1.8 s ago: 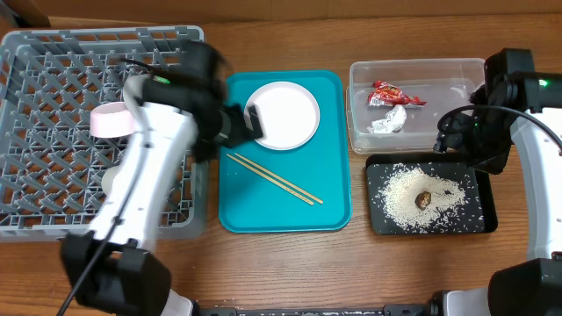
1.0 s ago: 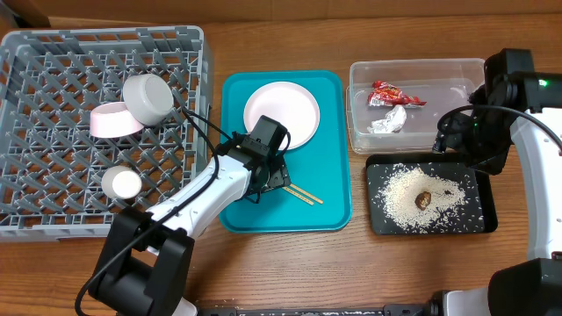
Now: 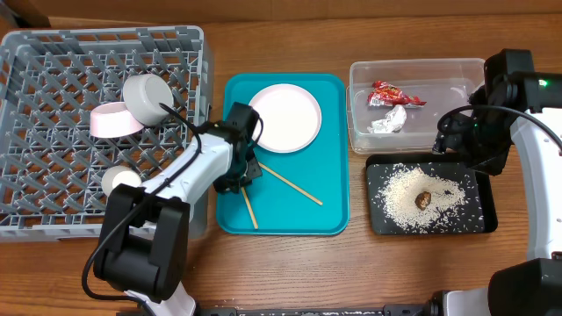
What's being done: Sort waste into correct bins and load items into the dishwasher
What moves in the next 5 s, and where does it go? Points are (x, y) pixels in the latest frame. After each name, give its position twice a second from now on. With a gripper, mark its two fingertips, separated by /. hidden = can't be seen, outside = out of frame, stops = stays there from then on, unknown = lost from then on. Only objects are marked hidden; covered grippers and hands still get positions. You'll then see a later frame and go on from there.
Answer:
wooden chopstick: (241, 181) (200, 132) (183, 128) hidden hidden hidden hidden hidden hidden hidden hidden
wooden chopstick: (280, 177) (280, 177) (280, 177) (280, 177) (280, 177) (266, 176) (252, 169) (210, 127) hidden hidden hidden
robot's left gripper: (240, 183)/(240, 183) (216, 117)/(217, 117) (168, 123)/(190, 120) (219, 138)/(247, 132) (274, 181)/(300, 175) (275, 187)/(281, 185) (255, 180)/(255, 180) (206, 120)/(206, 120) (173, 125)/(188, 125) (242, 111)/(266, 118) (289, 140)/(311, 152)

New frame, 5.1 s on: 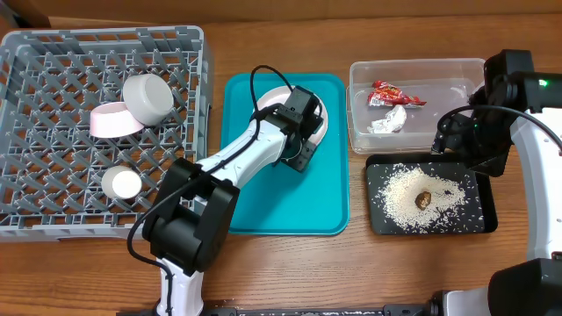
pale pink plate: (290, 119) (259, 142) (247, 95) (198, 87) (194, 99) (190, 110) (189, 115) stops
robot's left gripper: (288, 147)/(307, 158) (294, 157)/(294, 157) (285, 95)/(285, 95) (214, 76)/(214, 76) (175, 94)/(196, 76) (147, 129)/(191, 114) (153, 166)/(200, 153) (147, 202)/(195, 193) (150, 223)/(198, 214) stops
robot's right gripper: (433, 152)/(469, 166) (433, 153)/(469, 166) (433, 153)/(469, 167) (433, 153)/(469, 167) (431, 149)/(467, 163) (391, 103)/(432, 108) (400, 124)/(445, 129) (419, 175)/(468, 176) (419, 178)/(468, 180) (428, 162)/(481, 158) (416, 174)/(465, 167)

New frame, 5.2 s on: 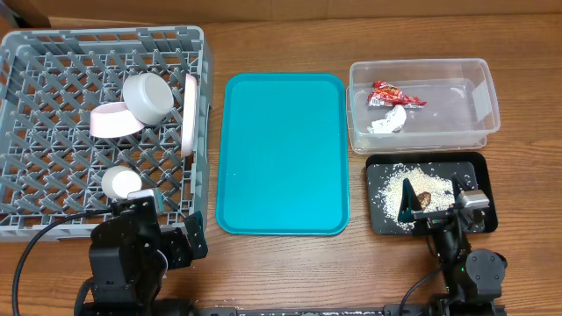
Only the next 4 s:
robot's left gripper: (151, 224)/(199, 215) (151, 224)/(199, 214) (151, 224)/(199, 215) (151, 200)/(197, 194) (155, 182)/(202, 181) (159, 186)/(204, 184) stops

